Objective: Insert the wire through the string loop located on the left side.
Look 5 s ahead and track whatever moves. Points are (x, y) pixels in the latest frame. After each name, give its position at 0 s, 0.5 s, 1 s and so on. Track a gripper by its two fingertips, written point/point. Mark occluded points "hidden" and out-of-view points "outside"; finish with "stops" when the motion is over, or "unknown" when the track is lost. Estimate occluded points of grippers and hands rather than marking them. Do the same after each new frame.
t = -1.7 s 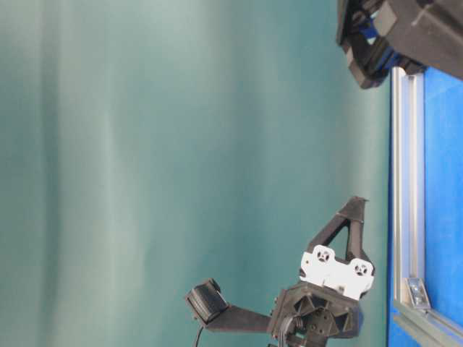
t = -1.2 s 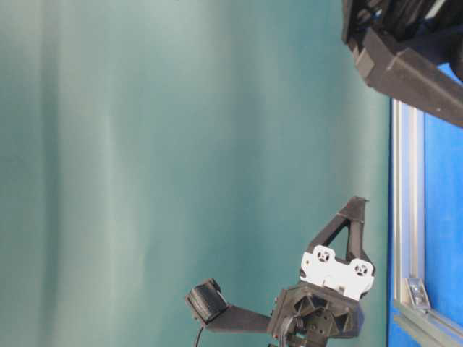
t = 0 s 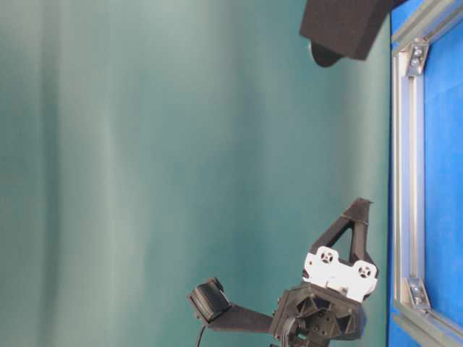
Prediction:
black wire with USB plug: hidden hidden hidden hidden hidden hidden hidden (462, 224) (460, 213) (461, 249) (460, 290)

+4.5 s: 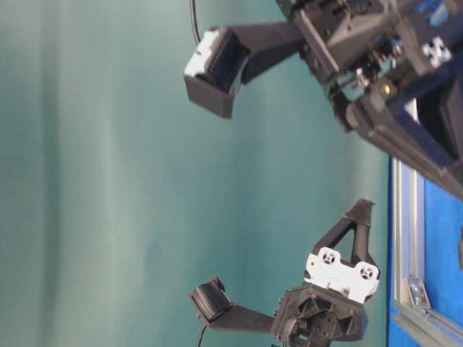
black wire with USB plug: (461, 249) (460, 290) (461, 309) (461, 309) (461, 309) (461, 314) hidden hidden hidden hidden hidden
left gripper: (369, 201)/(366, 201) (369, 201)/(366, 201) (369, 201)/(366, 201) (369, 201)/(366, 201) (369, 201)/(366, 201) (369, 201)/(366, 201) (369, 201)/(366, 201) (369, 201)/(366, 201) (374, 246)/(371, 246) outside outside

